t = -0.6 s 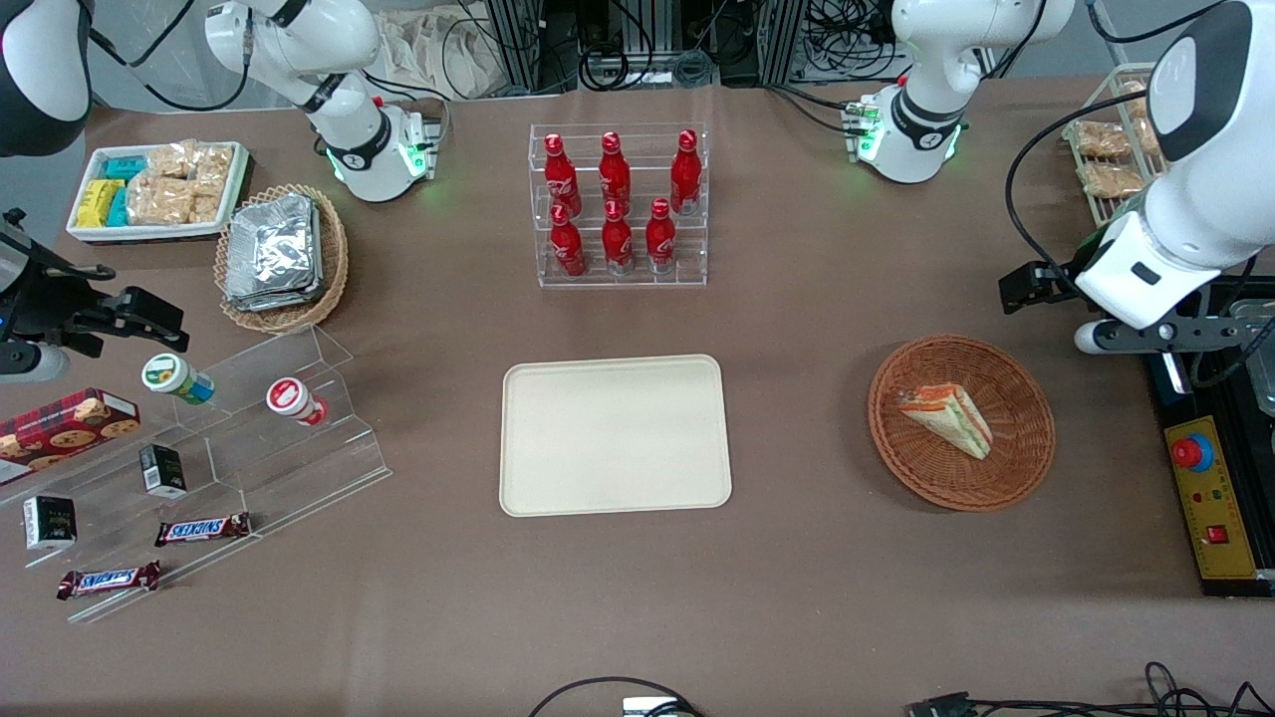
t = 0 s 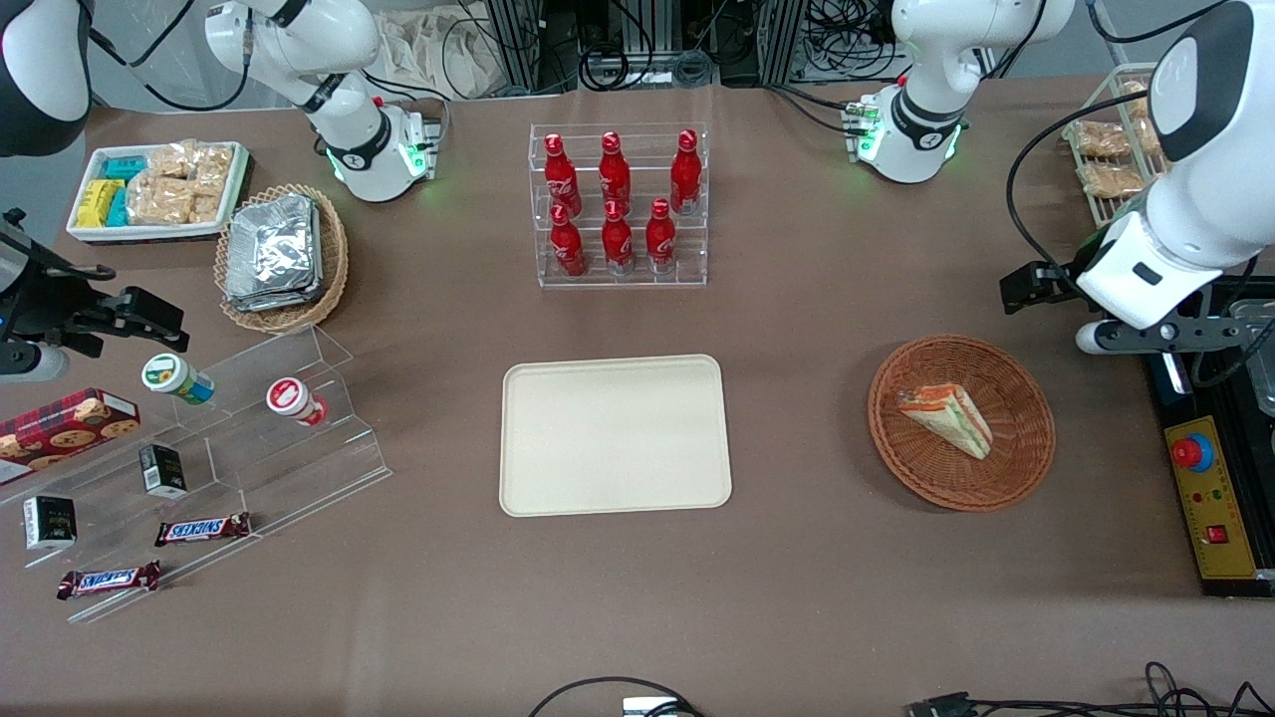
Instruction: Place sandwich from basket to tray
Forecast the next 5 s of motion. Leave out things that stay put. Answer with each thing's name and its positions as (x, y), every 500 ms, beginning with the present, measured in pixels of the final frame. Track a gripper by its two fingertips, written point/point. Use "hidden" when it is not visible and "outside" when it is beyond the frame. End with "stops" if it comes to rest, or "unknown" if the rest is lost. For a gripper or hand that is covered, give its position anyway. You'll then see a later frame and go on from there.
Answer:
wrapped triangular sandwich: (950, 418) (950, 418) (950, 418) (950, 418) (950, 418) (950, 418) (949, 418) (936, 411) (883, 402) (791, 404) (737, 418)
gripper: (1010, 307)/(1087, 304) (1031, 319)/(1101, 299) (988, 358)/(1038, 317) (963, 392)/(1008, 352) (959, 415)/(999, 376) (942, 428)/(976, 389) (935, 423)/(960, 395) (926, 413)/(936, 405) (882, 394)/(894, 393) (775, 406)/(786, 407) (726, 421)/(736, 422)

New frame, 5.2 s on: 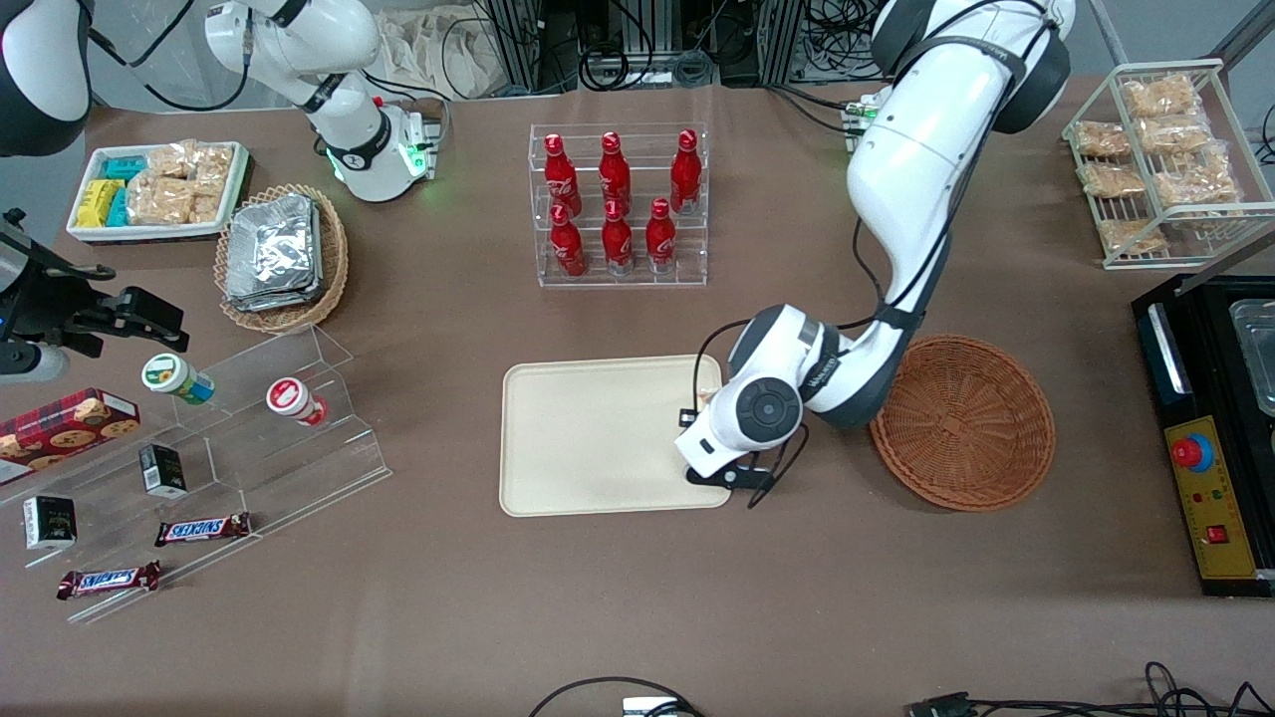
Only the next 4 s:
gripper: (709, 425)/(718, 426) (690, 425)/(711, 426) (716, 432)/(773, 432) (908, 375)/(978, 360) (998, 319)/(1073, 310) (993, 308)/(1065, 299) (994, 291)/(1068, 290) (1029, 296)/(1108, 299) (1024, 298)/(1103, 301)

